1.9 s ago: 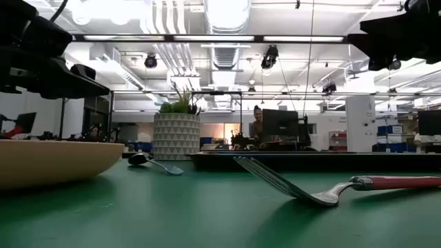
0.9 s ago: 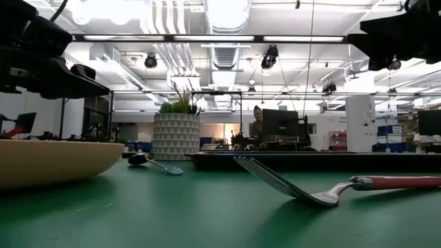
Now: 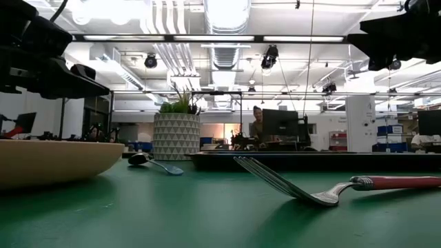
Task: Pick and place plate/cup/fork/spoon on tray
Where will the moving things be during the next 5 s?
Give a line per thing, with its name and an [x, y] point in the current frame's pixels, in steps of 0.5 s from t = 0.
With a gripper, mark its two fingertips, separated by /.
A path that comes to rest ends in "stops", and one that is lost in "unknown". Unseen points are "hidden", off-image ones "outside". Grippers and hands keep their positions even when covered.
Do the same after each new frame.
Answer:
left gripper: [110, 92]/[108, 90] [110, 92]/[108, 90] [111, 85]/[110, 82] [116, 68]/[114, 63] [120, 51]/[119, 44] [134, 50]/[133, 43] [159, 74]/[160, 70] [135, 130]/[139, 128] [156, 152]/[160, 150] [150, 154]/[156, 152] [144, 159]/[158, 154]
right gripper: [347, 37]/[360, 24] [347, 36]/[360, 22] [347, 33]/[360, 18] [349, 27]/[361, 11] [352, 20]/[362, 4] [354, 10]/[364, 0] [353, 2]/[362, 0] [349, 7]/[357, 6] stops

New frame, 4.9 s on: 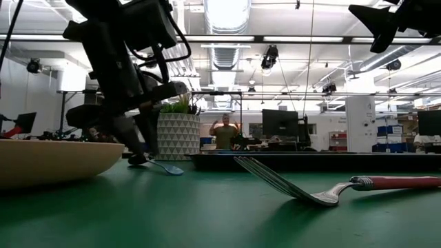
spoon with blue handle: [156, 164] [154, 163] [153, 163] [151, 163] [151, 163] [151, 163] [151, 163] [133, 164] [154, 117] [179, 6] [210, 23]
beige plate: [52, 164] [52, 164] [52, 164] [52, 164] [52, 164] [52, 164] [52, 164] [53, 163] [38, 162] [34, 161] [34, 161]
left gripper: [143, 159]/[157, 154] [145, 159]/[159, 153] [145, 160]/[153, 157] [146, 149]/[152, 148] [137, 150]/[142, 148] [140, 151]/[146, 151] [138, 161]/[154, 158] [139, 166]/[150, 164] [169, 112]/[175, 109] [192, 0]/[195, 0] [225, 0]/[228, 0]
right gripper: [348, 8]/[355, 6] [348, 8]/[355, 6] [348, 8]/[355, 6] [348, 8]/[355, 6] [347, 9]/[354, 7] [347, 9]/[354, 8] [347, 10]/[354, 8] [347, 10]/[354, 8] [347, 11]/[354, 9] [347, 3]/[354, 1] [304, 8]/[310, 5]

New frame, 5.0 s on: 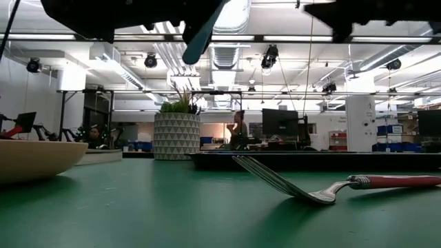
spoon with blue handle: [210, 23] [189, 15] hidden hidden hidden hidden hidden hidden hidden hidden [249, 43]
left gripper: [225, 0]/[228, 0] [209, 0]/[212, 0] outside outside outside outside outside outside outside [220, 0]/[205, 0] [233, 5]/[212, 3]
right gripper: [304, 8]/[310, 5] [265, 0]/[271, 0] outside outside outside outside outside outside outside outside [274, 10]/[278, 12]

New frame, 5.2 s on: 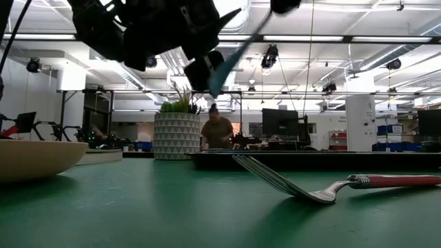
spoon with blue handle: [249, 43] [248, 93] [239, 94] [232, 87] [232, 87] [227, 98] [222, 109] [221, 126] [221, 136] [220, 140] [219, 151]
left gripper: [241, 9]/[216, 6] [244, 47]/[235, 55] [256, 71]/[247, 75] [249, 81]/[246, 83] [248, 80]/[245, 83] [239, 93]/[236, 95] [231, 105]/[227, 107] [229, 124]/[226, 126] [229, 137]/[226, 139] [230, 138]/[224, 140] [235, 130]/[222, 135]
right gripper: [274, 10]/[278, 12] [265, 66]/[269, 69] [256, 71]/[260, 74] [250, 64]/[254, 68] [250, 64]/[254, 68] [258, 59]/[262, 63] [265, 54]/[270, 59] [276, 56]/[283, 60] [280, 56]/[288, 61] stops

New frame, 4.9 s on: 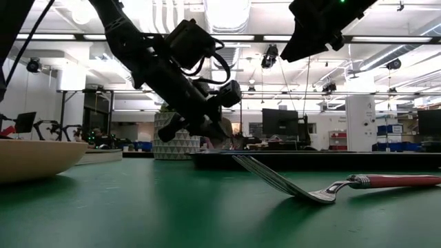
fork with red handle: [339, 183] [339, 183] [339, 183] [339, 183] [339, 183] [339, 183] [339, 183] [339, 180] [273, 100] [232, 103] [230, 120]
left gripper: [233, 138]/[221, 143] [242, 94]/[223, 100] [193, 52]/[185, 54] [163, 46]/[158, 49] [147, 32]/[143, 36] [139, 27]/[136, 31] [142, 27]/[139, 31] [139, 5]/[136, 8] outside outside outside
right gripper: [280, 56]/[288, 61] [283, 62]/[291, 66] [284, 72]/[290, 77] [302, 50]/[298, 47] [355, 71]/[357, 65] [381, 118]/[391, 115] [376, 178]/[355, 168] [364, 193]/[351, 187] [263, 113]/[258, 106] [222, 110]/[228, 105] [224, 125]/[233, 122]

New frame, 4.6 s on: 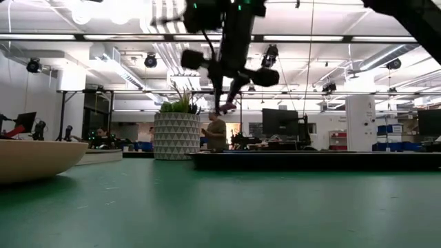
fork with red handle: [225, 108] [231, 123] [237, 138] [243, 153] stops
right gripper: [218, 114]/[227, 110] [226, 128]/[235, 125] [233, 142]/[243, 140] [241, 156]/[251, 154] [238, 156]/[254, 154] [210, 103]/[226, 108] [258, 68]/[280, 71] [382, 32]/[411, 34] outside outside outside

